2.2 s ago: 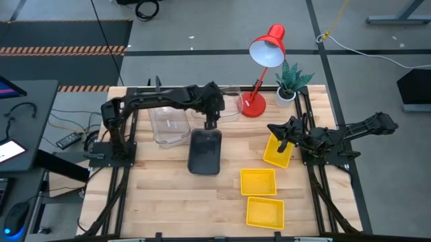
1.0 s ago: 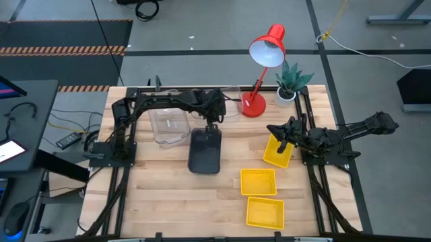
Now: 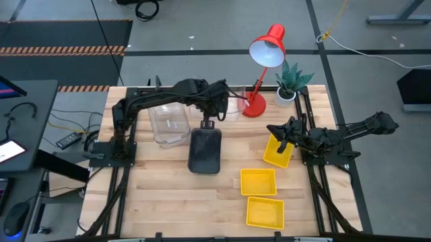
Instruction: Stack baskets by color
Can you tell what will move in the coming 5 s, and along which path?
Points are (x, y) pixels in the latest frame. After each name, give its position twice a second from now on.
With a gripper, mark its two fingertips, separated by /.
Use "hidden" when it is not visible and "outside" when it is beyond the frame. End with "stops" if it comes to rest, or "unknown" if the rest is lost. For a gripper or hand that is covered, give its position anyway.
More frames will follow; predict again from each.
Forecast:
clear plastic container: (216, 102) (209, 101) (203, 100) (178, 101) (163, 104) (163, 106) (165, 116) (168, 127) (171, 137) (173, 146) (173, 146)
clear plastic container: (168, 120) (168, 120) (168, 120) (168, 120) (168, 120) (168, 120) (169, 123) (170, 129) (172, 139) (174, 147) (174, 147)
black tray: (205, 151) (205, 151) (205, 151) (205, 151) (205, 151) (205, 151) (207, 152) (210, 153) (215, 154) (218, 155) (218, 155)
robot's left gripper: (216, 113)/(216, 113) (214, 114)/(214, 114) (194, 115)/(194, 115) (167, 115)/(167, 116) (149, 115)/(149, 115) (150, 118)/(149, 118) (147, 127)/(147, 127) (153, 140)/(153, 140) (155, 155)/(154, 156) (162, 150)/(156, 156) (177, 133)/(175, 145)

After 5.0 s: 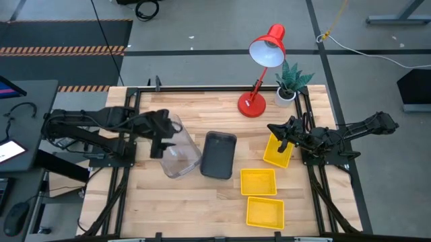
robot's left gripper: (177, 133)/(175, 145) (192, 129)/(193, 138) (195, 138)/(196, 146) (195, 138)/(195, 146) (186, 148)/(186, 155) (180, 154)/(180, 162) (161, 149)/(160, 156) (163, 158)/(160, 165) (161, 165)/(157, 172) stops
robot's right gripper: (268, 125)/(268, 125) (268, 125)/(268, 125) (266, 138)/(266, 138) (251, 159)/(251, 159) (254, 156)/(254, 156) (253, 174)/(254, 172) (254, 187)/(255, 182) (271, 193)/(272, 189) (281, 195)/(282, 191) (280, 204)/(282, 200) (280, 208)/(283, 202)

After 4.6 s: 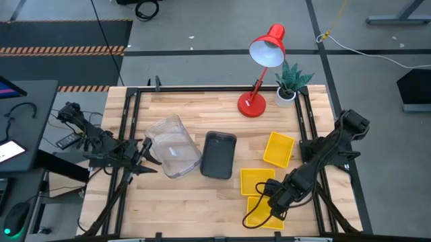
yellow basket: (265, 212) (269, 217) (269, 218) (269, 217) (265, 212) (262, 208) (260, 184) stops
robot's right gripper: (280, 206)/(282, 201) (281, 208)/(283, 203) (281, 208)/(284, 202) (282, 208)/(283, 204) (283, 207)/(283, 207) (280, 205)/(280, 204) (277, 172)/(277, 171) (276, 171)/(276, 170) (275, 176)/(275, 173) (274, 174)/(275, 166) (270, 159)/(273, 152)

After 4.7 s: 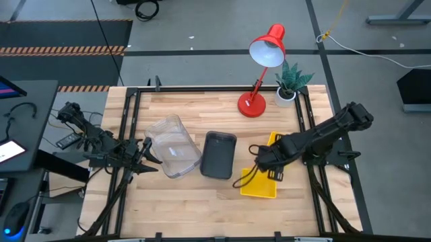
yellow basket: (279, 150) (279, 149) (278, 148) (278, 148) (280, 150) (281, 151) (280, 148) (276, 147) (264, 156) (255, 165) (259, 171)
robot's right gripper: (273, 164)/(275, 156) (264, 160)/(267, 153) (266, 149)/(271, 143) (265, 151)/(271, 147) (265, 152)/(270, 148) (266, 152)/(272, 147) (267, 155)/(272, 152) (270, 154)/(271, 153) (261, 157)/(261, 157) (258, 179)/(258, 179) (263, 191)/(263, 190)

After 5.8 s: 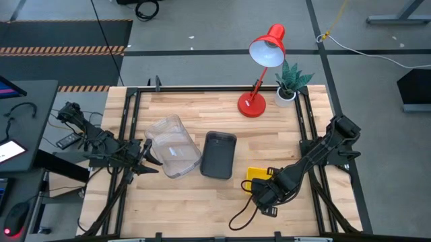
robot's left gripper: (162, 165)/(159, 172) (162, 164)/(159, 171) (164, 164)/(162, 170) (160, 166)/(157, 172) (155, 173)/(151, 179) (148, 183)/(143, 188) stops
robot's right gripper: (267, 198)/(267, 194) (259, 185)/(259, 182) (255, 165)/(255, 165) (257, 148)/(257, 148) (259, 141)/(259, 141) (264, 126)/(264, 126) (265, 123)/(265, 123) stops

